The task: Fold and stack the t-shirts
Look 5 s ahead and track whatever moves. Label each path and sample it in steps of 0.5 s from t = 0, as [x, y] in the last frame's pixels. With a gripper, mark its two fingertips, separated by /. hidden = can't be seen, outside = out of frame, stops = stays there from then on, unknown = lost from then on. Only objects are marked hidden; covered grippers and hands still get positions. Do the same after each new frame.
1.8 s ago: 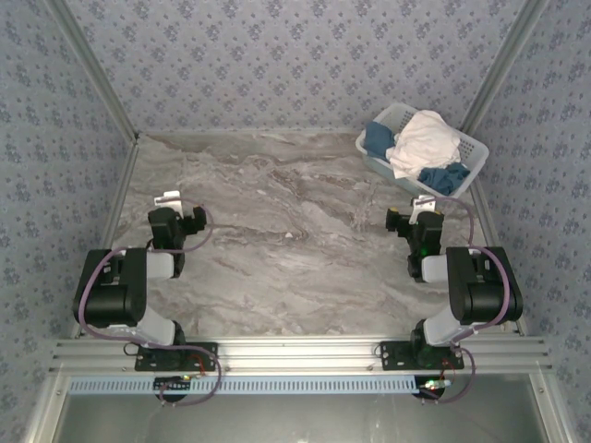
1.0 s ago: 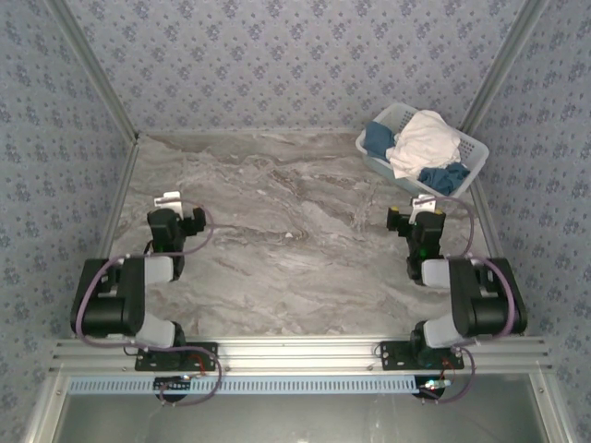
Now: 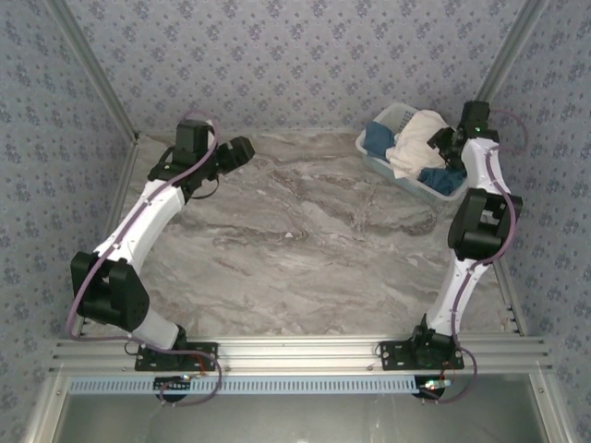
white t-shirt: [424, 145] [415, 134] [406, 122] [355, 140] [289, 203] [294, 241] [295, 242] [295, 242] [297, 221] [295, 184] [299, 174]
robot's left gripper: [226, 162]/[248, 149] [230, 170]/[250, 159] [228, 177]/[248, 167] [216, 180]/[237, 169] [190, 195]/[214, 182] [222, 234]/[245, 222] [244, 226]/[258, 211] [255, 211]/[255, 211] [248, 181]/[248, 181] [214, 158]/[214, 158] [201, 144]/[201, 144]
robot's right gripper: [435, 145]/[448, 159] [434, 150]/[434, 151] [425, 94]/[425, 95] [352, 40]/[353, 40] [310, 149]/[310, 149] [363, 236]/[374, 243] [355, 237]/[371, 245] [353, 244]/[356, 246] [361, 191]/[362, 192] [382, 120]/[383, 120] [388, 111]/[389, 112]

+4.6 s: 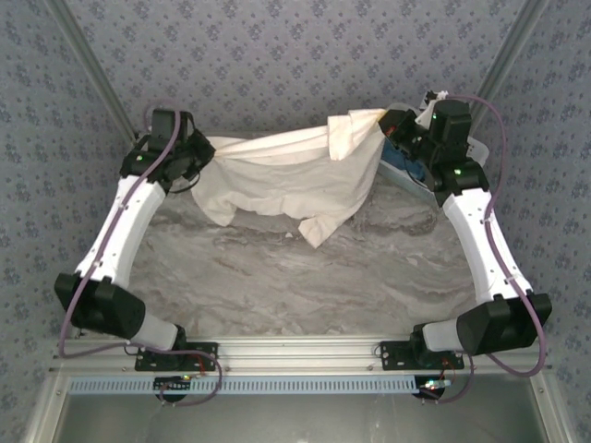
white t-shirt: [295, 175] [300, 174] [316, 192] [331, 210] [326, 213] [326, 213] [319, 218] [311, 222] [304, 227] stops
robot's left gripper: [207, 152]/[207, 152] [212, 144]/[212, 144] [320, 182]/[320, 182] [273, 216]/[289, 209] [198, 221]/[211, 205] [208, 206]/[227, 200] [211, 203]/[211, 203] [199, 228]/[199, 228] [194, 218]/[194, 218] [192, 213]/[192, 213] [192, 214]/[192, 214]
robot's right gripper: [382, 117]/[382, 117] [398, 108]/[399, 108] [417, 45]/[417, 46] [246, 137]/[251, 141] [288, 187]/[302, 194] [330, 259]/[349, 267] [342, 278]/[350, 281] [378, 234]/[391, 238] [242, 290]/[260, 280] [246, 302]/[259, 293] [264, 298]/[274, 293]

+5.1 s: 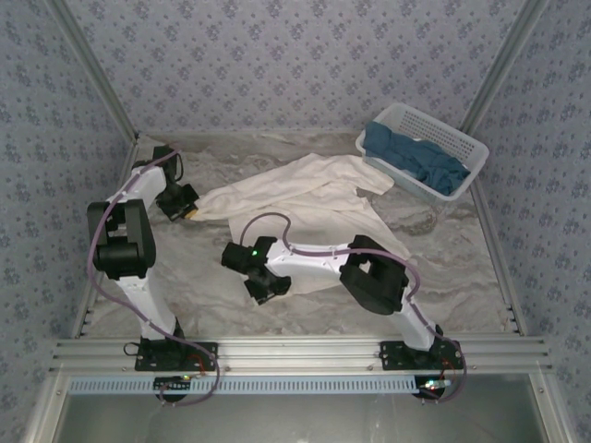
white t-shirt: [304, 227] [304, 227] [304, 227] [304, 227] [313, 216] [329, 219] [328, 225] [331, 224] [337, 221] [343, 218] [277, 192]
robot's left gripper: [192, 214]/[192, 214] [191, 213]/[191, 213] [192, 214]/[192, 214] [193, 213]/[193, 213] [203, 221]/[204, 221] [230, 235]/[230, 235] [223, 264]/[236, 254] [219, 274]/[234, 265] [224, 283]/[235, 278] [219, 216]/[219, 216] [148, 138]/[148, 138]
robot's right gripper: [265, 298]/[276, 292] [238, 296]/[251, 287] [243, 302]/[253, 295] [255, 301]/[259, 298] [320, 267]/[321, 267] [398, 257]/[398, 257] [424, 248]/[424, 248] [426, 254]/[427, 254] [424, 253]/[425, 253] [400, 212]/[401, 212] [390, 140]/[390, 140]

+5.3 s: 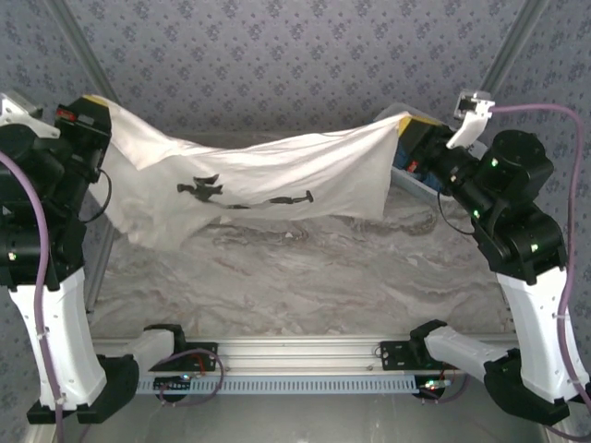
white t-shirt: [237, 177] [238, 166] [238, 154] [240, 154] [251, 200] [260, 223] [264, 226] [264, 223] [262, 210] [260, 195] [260, 195]
robot's left gripper: [101, 100]/[101, 100] [152, 89]/[152, 89] [101, 23]/[101, 23] [197, 233]/[197, 233] [204, 289]/[204, 289] [202, 298]/[206, 294] [189, 262]/[198, 247] [193, 246]/[200, 238] [185, 201]/[193, 192] [170, 236]/[182, 224] [186, 249]/[190, 244]
robot's right gripper: [402, 119]/[403, 119] [335, 92]/[336, 93] [380, 15]/[380, 15] [352, 185]/[352, 185] [373, 240]/[373, 240] [388, 264]/[389, 265] [395, 252]/[408, 258] [357, 230]/[367, 233] [341, 201]/[352, 204] [342, 202]/[358, 206] [347, 232]/[363, 238]

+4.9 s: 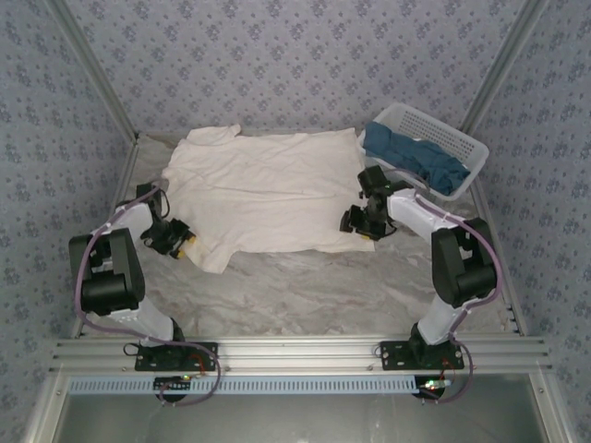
white t-shirt: [260, 195] [260, 196] [256, 202] [256, 202] [256, 203] [256, 208] [261, 211] [263, 207] [263, 200] [263, 196] [262, 194]
robot's left gripper: [184, 252]/[191, 243] [187, 253]/[187, 253] [191, 290]/[191, 290] [189, 292]/[189, 292] [189, 292]/[189, 292] [184, 293]/[184, 293] [180, 292]/[180, 292] [181, 231]/[181, 231] [178, 208]/[178, 208] [173, 200]/[173, 200] [170, 198]/[170, 198]
robot's right gripper: [345, 230]/[362, 236] [363, 233]/[378, 239] [370, 252]/[381, 259] [372, 246]/[377, 250] [374, 248]/[375, 249] [380, 253]/[380, 254] [383, 274]/[383, 274] [378, 244]/[379, 245] [376, 219]/[377, 219] [375, 206]/[375, 206] [374, 201]/[374, 201]

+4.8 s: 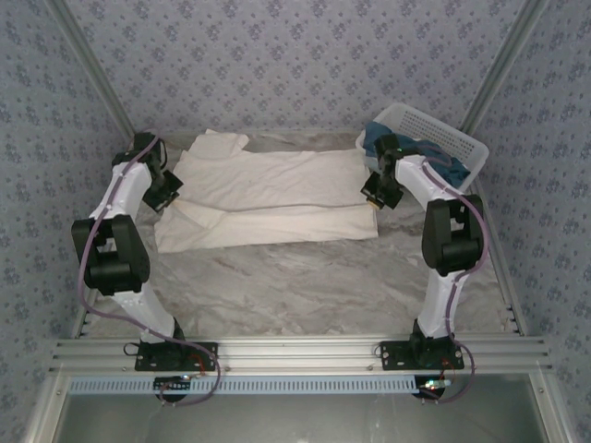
white t-shirt: [262, 195] [262, 194] [262, 195] [262, 195] [262, 195] [262, 200] [266, 228] [268, 239] stops
robot's left gripper: [171, 201]/[171, 201] [171, 195]/[172, 195] [144, 239]/[155, 225] [160, 255]/[165, 243] [163, 245]/[164, 243] [160, 253]/[160, 253] [156, 294]/[158, 290] [185, 274]/[196, 259] [218, 281]/[223, 270] [218, 272]/[220, 268] [218, 285]/[221, 273]
robot's right gripper: [374, 204]/[374, 204] [373, 201]/[374, 201] [374, 211]/[389, 221] [368, 236]/[382, 247] [367, 227]/[373, 232] [378, 236]/[379, 236] [389, 278]/[390, 279] [353, 243]/[369, 252] [326, 237]/[340, 243] [328, 240]/[340, 245] [319, 236]/[331, 243]

